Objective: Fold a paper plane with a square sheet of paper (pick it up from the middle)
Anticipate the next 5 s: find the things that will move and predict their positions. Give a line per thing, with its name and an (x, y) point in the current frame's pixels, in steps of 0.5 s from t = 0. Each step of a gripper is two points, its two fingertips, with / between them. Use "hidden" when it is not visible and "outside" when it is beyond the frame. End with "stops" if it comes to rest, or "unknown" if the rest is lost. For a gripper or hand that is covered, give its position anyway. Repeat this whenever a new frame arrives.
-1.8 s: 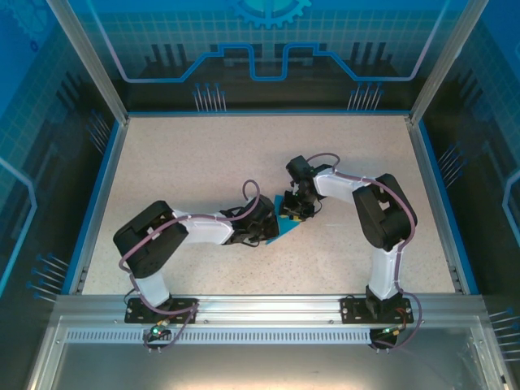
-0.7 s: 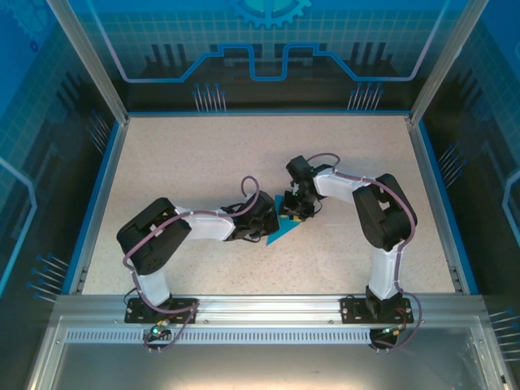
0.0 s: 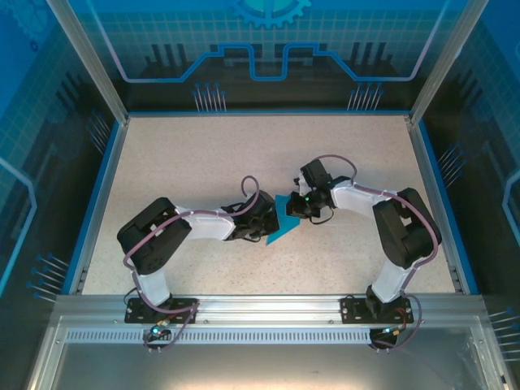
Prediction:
robot's right gripper: (288, 214)/(289, 214) (283, 218)/(283, 218) (282, 214)/(282, 214) (283, 206)/(283, 206) (289, 192)/(289, 192) (295, 182)/(296, 182) (293, 207)/(295, 208) (283, 211)/(284, 211) (277, 216)/(277, 216) stops

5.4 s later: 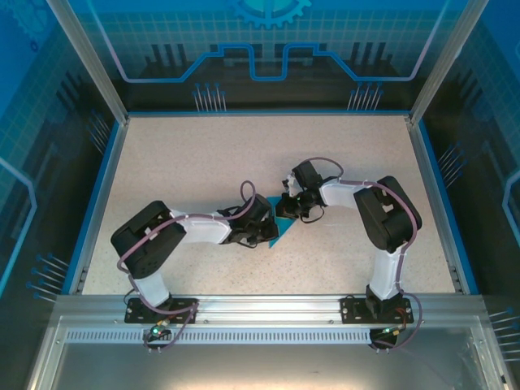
blue folded paper sheet: (281, 217) (281, 218) (281, 219) (280, 223) (279, 227) (279, 227) (279, 227) (279, 227) (292, 193) (279, 200) (265, 208)
robot's left gripper: (274, 236)/(276, 235) (271, 243)/(273, 243) (271, 249)/(273, 248) (266, 254)/(271, 253) (260, 234)/(267, 232) (260, 235)/(264, 234) (260, 235)/(263, 234) (248, 229)/(255, 226) (221, 215)/(242, 206) (199, 203)/(218, 189) (181, 202)/(200, 185)
robot's right gripper: (276, 216)/(277, 216) (276, 217)/(277, 217) (276, 217)/(278, 218) (277, 208)/(280, 209) (281, 210)/(292, 212) (278, 217)/(287, 220) (272, 218)/(280, 220) (276, 222)/(277, 223) (288, 186)/(289, 186) (294, 183)/(295, 183) (274, 210)/(276, 207)

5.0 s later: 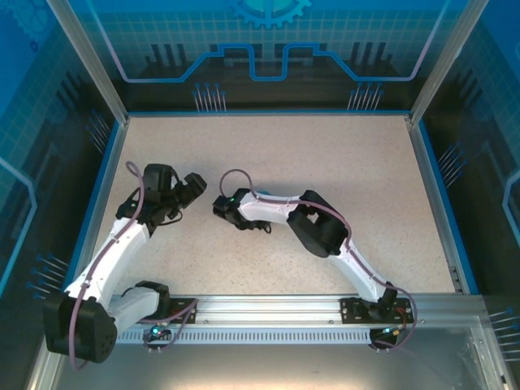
blue folded paper sheet: (265, 208) hidden (272, 215) (272, 215) (273, 214) (275, 211) (276, 209) stops
robot's left gripper: (181, 202)/(200, 185) (182, 204)/(201, 186) (198, 215)/(217, 199) (229, 230)/(248, 217) (236, 230)/(254, 219) (248, 230)/(263, 220) (255, 232)/(266, 224) (259, 228)/(268, 221) (261, 224)/(270, 216) (265, 224)/(274, 217) (266, 224)/(275, 217)
robot's right gripper: (275, 210)/(276, 207) (256, 220)/(266, 209) (279, 217)/(304, 201) (289, 216)/(307, 209) (287, 215)/(295, 212) (288, 214)/(293, 214) (290, 213)/(294, 214) (293, 210)/(297, 212) (291, 213)/(294, 214) stops

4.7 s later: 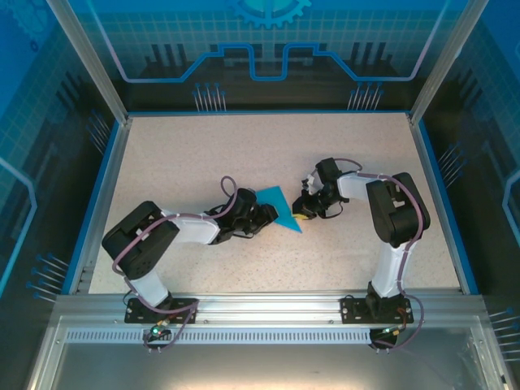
blue folded paper sheet: (276, 207) (276, 207) (276, 207) (276, 206) (273, 206) (268, 206) (270, 202) (272, 200) (272, 200) (272, 199) (264, 203)
robot's left gripper: (268, 222)/(276, 216) (265, 224)/(274, 217) (268, 221)/(277, 214) (272, 219)/(276, 216) (268, 219)/(268, 219) (259, 222)/(259, 221) (267, 212)/(268, 212) (270, 211)/(270, 211) (271, 209)/(271, 209) (269, 209)/(271, 207) (247, 210)/(256, 201)
robot's right gripper: (292, 216)/(293, 216) (292, 216)/(293, 216) (292, 216)/(293, 216) (292, 215)/(293, 216) (289, 204)/(301, 206) (273, 221)/(284, 214) (275, 224)/(282, 219) (278, 223)/(287, 217) (279, 220)/(288, 213) (280, 217)/(283, 215) (276, 223)/(277, 222)

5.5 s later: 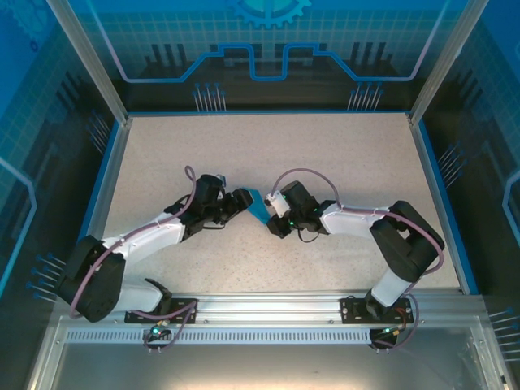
blue folded paper sheet: (255, 207) (254, 207) (254, 207) (253, 206) (253, 207) (251, 210) (251, 210) (249, 210) (242, 212) stops
robot's left gripper: (237, 210)/(250, 200) (244, 210)/(254, 203) (249, 211)/(249, 210) (249, 209)/(249, 209) (248, 211)/(248, 211) (245, 212)/(247, 210) (245, 212)/(246, 211) (239, 214)/(248, 205) (228, 213)/(242, 204) (230, 210)/(240, 204) (230, 212)/(239, 207)
robot's right gripper: (269, 226)/(271, 224) (268, 227)/(270, 225) (266, 227)/(270, 223) (257, 228)/(267, 215) (258, 226)/(264, 218) (258, 225)/(261, 220) (255, 226)/(260, 220) (259, 223)/(259, 222) (249, 218)/(249, 218) stops

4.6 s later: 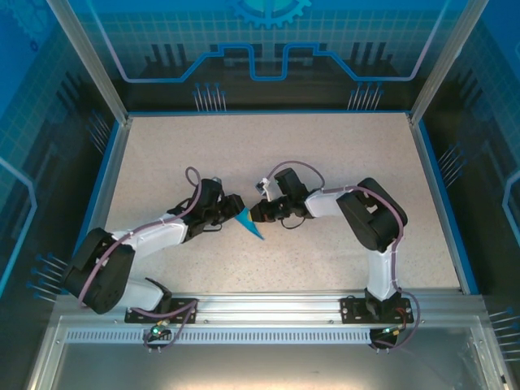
robot's left gripper: (231, 209)/(240, 204) (230, 213)/(239, 208) (230, 216)/(237, 212) stops

